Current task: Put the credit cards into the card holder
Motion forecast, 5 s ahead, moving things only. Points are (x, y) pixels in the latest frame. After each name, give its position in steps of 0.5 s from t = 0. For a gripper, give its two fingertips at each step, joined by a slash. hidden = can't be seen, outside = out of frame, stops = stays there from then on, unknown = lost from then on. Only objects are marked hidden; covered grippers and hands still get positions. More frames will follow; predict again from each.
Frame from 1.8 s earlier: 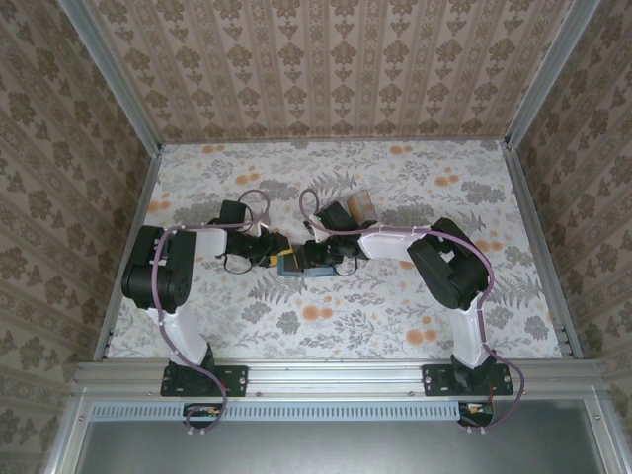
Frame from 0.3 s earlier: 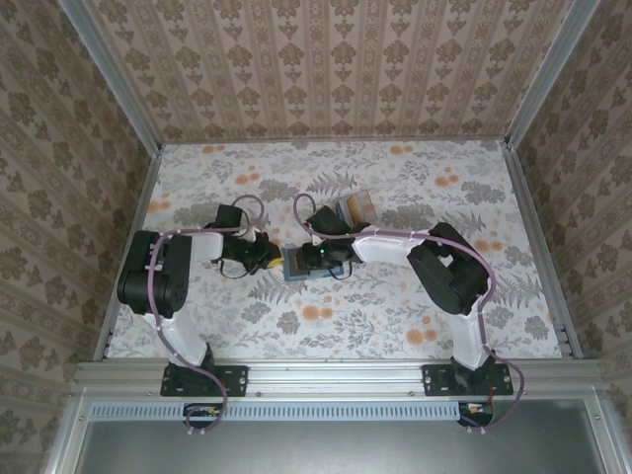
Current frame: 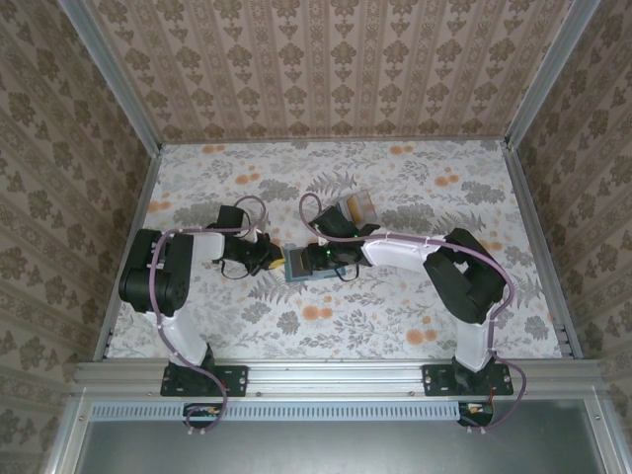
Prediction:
robot's right gripper: (306, 263)/(316, 261) (324, 259)/(337, 259) (324, 263)/(337, 263) (322, 264)/(334, 264) (311, 264)/(321, 265) (305, 261)/(315, 263) (303, 256)/(313, 260) (300, 254)/(308, 257) (316, 259)/(325, 262) (309, 250)/(321, 249) (297, 275)/(313, 270)

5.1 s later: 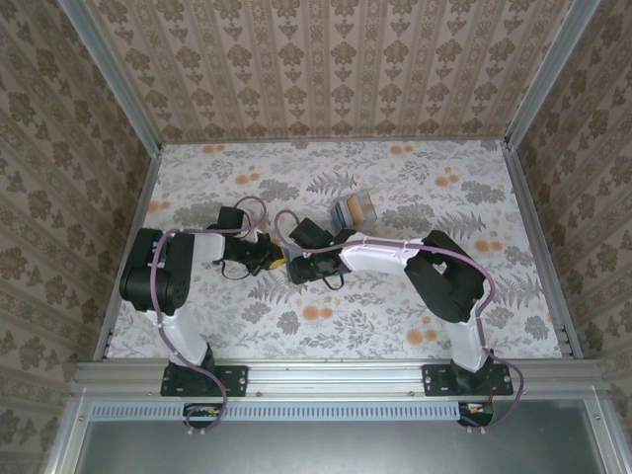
clear plastic box of cards: (354, 210) (354, 210) (354, 210) (354, 211) (353, 213) (353, 213) (353, 213) (351, 214) (346, 215) (341, 216) (337, 218)
robot's right gripper: (298, 275)/(314, 270) (297, 272)/(314, 267) (305, 270)/(313, 267) (316, 260)/(318, 259) (347, 209)/(363, 208) (355, 208)/(371, 207) (349, 209)/(363, 208) (342, 212)/(353, 212) (342, 209)/(350, 211) (347, 209)/(348, 210) (366, 212)/(367, 212)

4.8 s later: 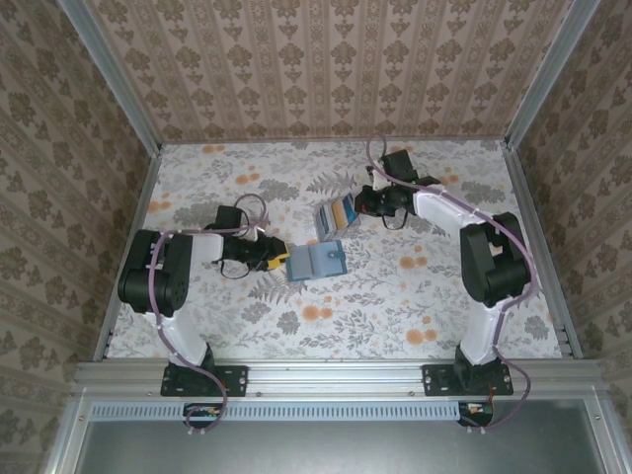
blue credit card: (349, 208) (330, 246) (318, 262) (312, 259) (308, 258) (304, 259) (303, 262) (306, 268) stops
robot's left gripper: (283, 261)/(288, 255) (282, 264)/(282, 263) (282, 264)/(284, 262) (283, 264)/(284, 263) (283, 264)/(283, 264) (283, 264)/(283, 264) (285, 264)/(285, 264) (285, 265)/(285, 265) (290, 267)/(290, 267) stops
robot's right gripper: (355, 208)/(356, 208) (345, 240)/(345, 240) (328, 260)/(329, 260) (323, 256)/(324, 256) (313, 255)/(315, 257) (314, 258)/(315, 258) (309, 260)/(310, 260) (315, 268)/(319, 270) (312, 270)/(316, 272) (321, 272)/(327, 274) (316, 274)/(318, 274)

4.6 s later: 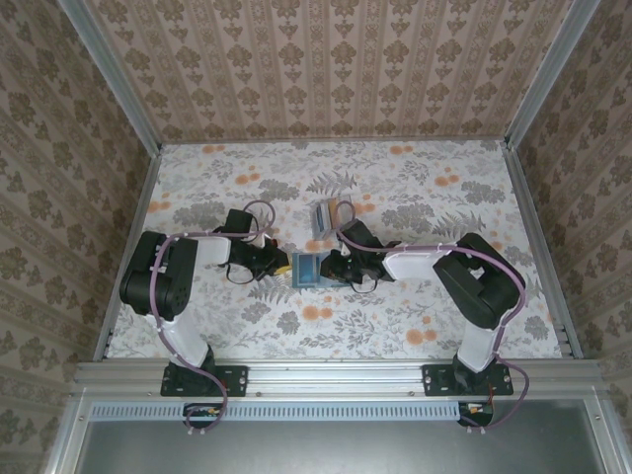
robot's left gripper: (291, 268)/(291, 268) (291, 267)/(291, 267) (289, 268)/(294, 264) (286, 269)/(292, 264) (287, 270)/(293, 265) (287, 269)/(293, 265) (288, 269)/(296, 263) (291, 269)/(299, 263) (294, 268)/(300, 263) (309, 263)/(319, 257) (292, 267)/(313, 255)
robot's right gripper: (322, 273)/(326, 275) (316, 274)/(318, 275) (320, 264)/(329, 265) (339, 280)/(354, 280) (338, 284)/(351, 284) (338, 278)/(352, 279) (337, 266)/(354, 265) (350, 256)/(355, 255) (337, 267)/(337, 267) (333, 270)/(336, 270) (334, 271)/(337, 272)

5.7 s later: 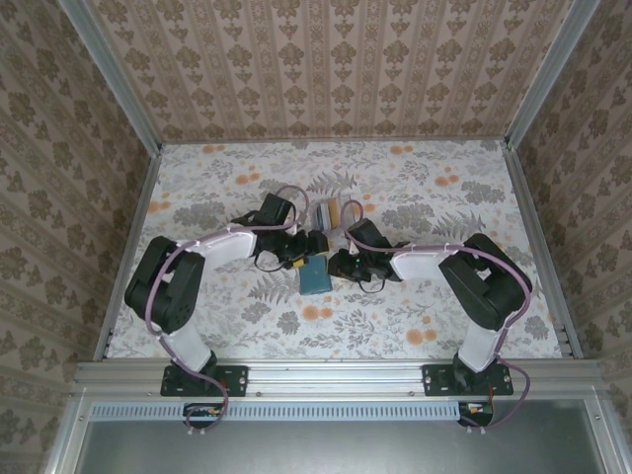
robot's left gripper: (308, 261)/(327, 251) (302, 261)/(317, 251) (299, 268)/(313, 261) (292, 275)/(306, 271) (291, 275)/(306, 271) (292, 275)/(306, 270) (296, 274)/(305, 270) stops
robot's right gripper: (330, 270)/(337, 272) (333, 268)/(342, 270) (333, 265)/(340, 267) (336, 264)/(342, 266) (338, 264)/(340, 264) (327, 269)/(327, 269) (318, 270)/(322, 271) (317, 271)/(323, 272) (317, 271)/(323, 272) (317, 271)/(323, 272) (317, 271)/(317, 271)

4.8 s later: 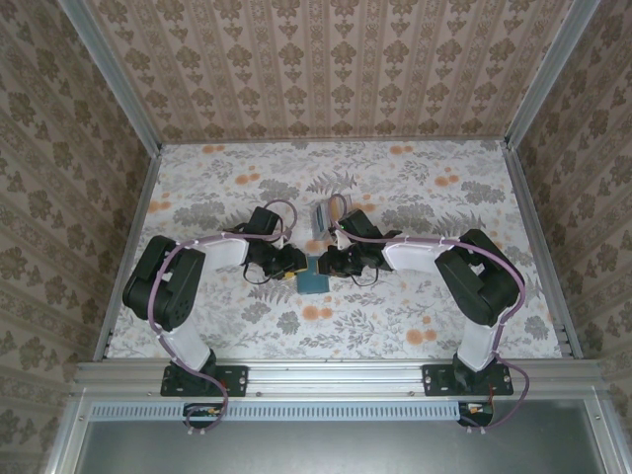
robot's left gripper: (298, 273)/(306, 269) (298, 273)/(306, 269) (298, 273)/(306, 269) (299, 273)/(306, 269) (299, 273)/(305, 268) (299, 273)/(305, 268) (278, 262)/(287, 255) (225, 229)/(258, 224) (189, 252)/(226, 255) (193, 220)/(228, 225) (195, 225)/(228, 227)
robot's right gripper: (318, 271)/(321, 272) (316, 273)/(316, 274) (315, 273)/(316, 273) (316, 274)/(316, 274) (314, 274)/(315, 274) (315, 276)/(315, 276) (316, 267)/(324, 266) (357, 229)/(391, 217) (428, 233)/(466, 235) (428, 224)/(462, 225) (423, 217)/(456, 216)

